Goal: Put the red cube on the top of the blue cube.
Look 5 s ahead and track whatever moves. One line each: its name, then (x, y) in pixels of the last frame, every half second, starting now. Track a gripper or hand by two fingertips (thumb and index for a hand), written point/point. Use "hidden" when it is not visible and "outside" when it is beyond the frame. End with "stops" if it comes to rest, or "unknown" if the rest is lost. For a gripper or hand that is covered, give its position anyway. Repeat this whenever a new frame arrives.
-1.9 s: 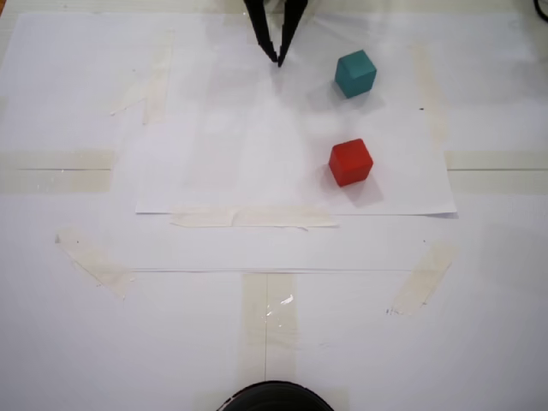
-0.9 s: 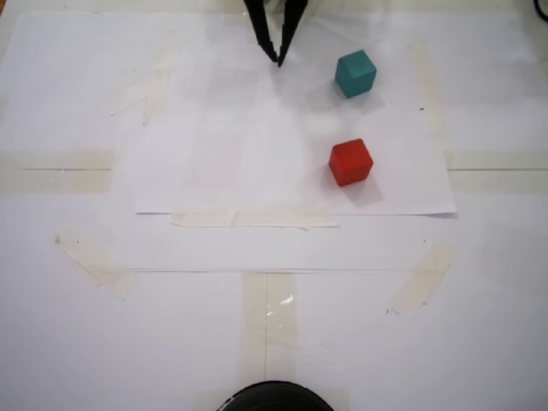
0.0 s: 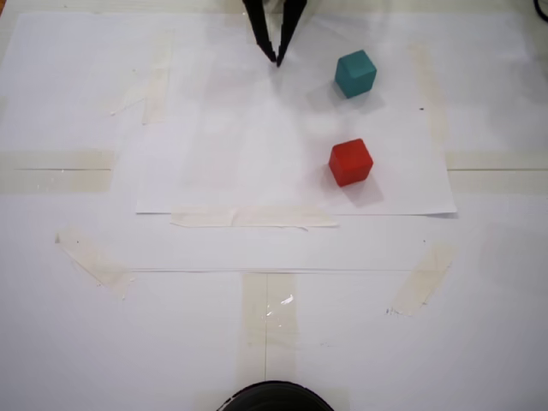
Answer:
red cube: (351, 163) (351, 163) (351, 163) (351, 163) (351, 163) (351, 163) (351, 163) (351, 163) (356, 161) (360, 159) (363, 101)
black robot gripper: (273, 61)/(278, 66) (265, 49)/(270, 54) (262, 10)/(267, 16) (290, 37)/(298, 39) (309, 86)/(335, 78) (328, 135)/(372, 117) (325, 166)/(380, 144) (320, 176)/(375, 154) (333, 177)/(374, 157) (339, 175)/(375, 156) (339, 118)/(380, 94)

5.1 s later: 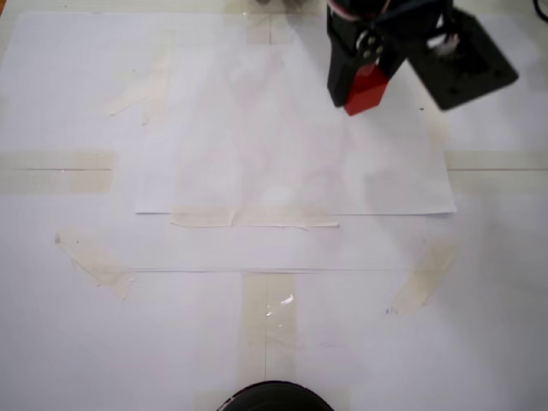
red cube: (363, 89) (341, 10) (368, 14) (368, 34) (367, 51) (366, 53) stops
black robot gripper: (339, 106)/(381, 82) (317, 24)/(358, 3) (345, 30)/(385, 9) (347, 50)/(386, 29) (347, 65)/(385, 45) (346, 69)/(384, 49) (337, 74)/(381, 52) (306, 77)/(382, 62) (314, 63)/(393, 50) (321, 51)/(402, 38) outside

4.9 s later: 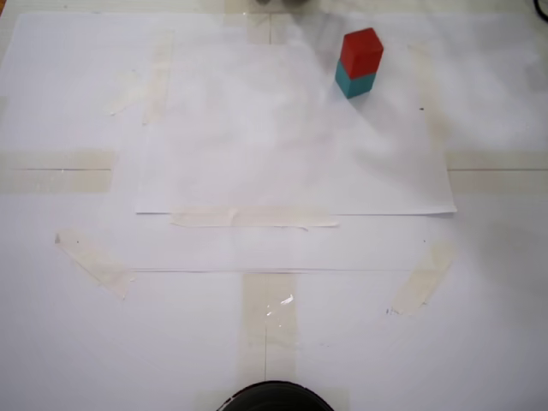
red cube: (362, 53) (362, 53) (362, 53) (362, 53) (362, 53) (362, 53) (362, 55) (325, 118) (319, 140) (324, 121) (330, 94)
teal-blue cube: (355, 74) (355, 74) (355, 74) (355, 74) (355, 74) (355, 74) (355, 74) (355, 74) (396, 131) (407, 146) (408, 147)
black robot gripper: outside outside outside outside (277, 10)/(281, 13) (285, 16)/(290, 21) (290, 20)/(296, 25) (288, 18)/(294, 23) (288, 17)/(293, 22) outside outside
human hand: outside outside outside outside outside outside (384, 45)/(342, 53) (350, 65)/(299, 83) (392, 90)/(356, 115) outside outside

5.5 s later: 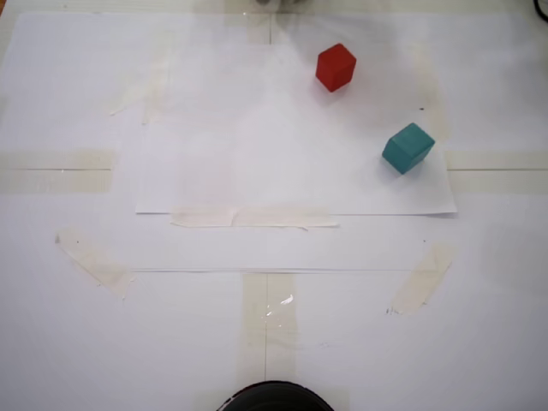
black robot gripper: outside outside outside (343, 0)/(348, 2) (339, 19)/(345, 21) (327, 47)/(361, 30) (308, 70)/(351, 50) (308, 80)/(353, 56) (309, 86)/(355, 62) (313, 85)/(352, 60) (318, 80)/(353, 56)

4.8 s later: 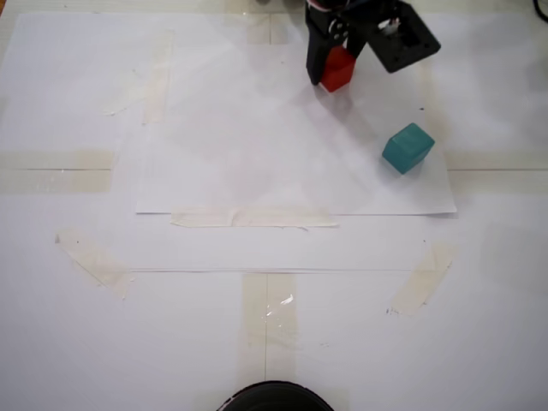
red cube: (336, 68) (341, 61) (362, 47) (397, 67) (415, 97) (415, 121) (416, 129) stops
black robot gripper: (315, 84)/(351, 59) (323, 74)/(356, 52) (340, 61)/(378, 36) (371, 83)/(412, 55) (387, 114)/(428, 85) (388, 137)/(428, 109) (389, 146)/(429, 117) (390, 152)/(432, 122) (381, 147)/(432, 120) (383, 145)/(436, 120) (389, 147)/(444, 120)

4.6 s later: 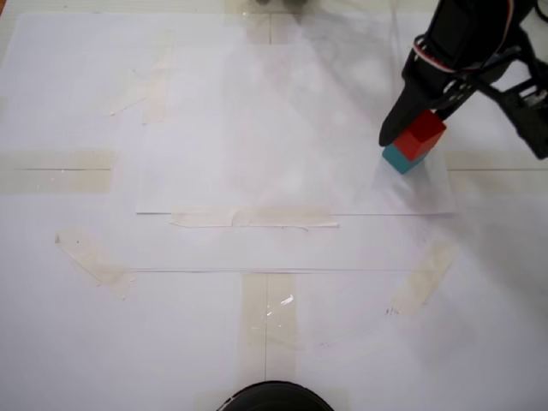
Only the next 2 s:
black robot gripper: (384, 145)/(437, 120) (390, 147)/(445, 120) (394, 114)/(456, 87) (379, 75)/(439, 52) (311, 25)/(340, 18)

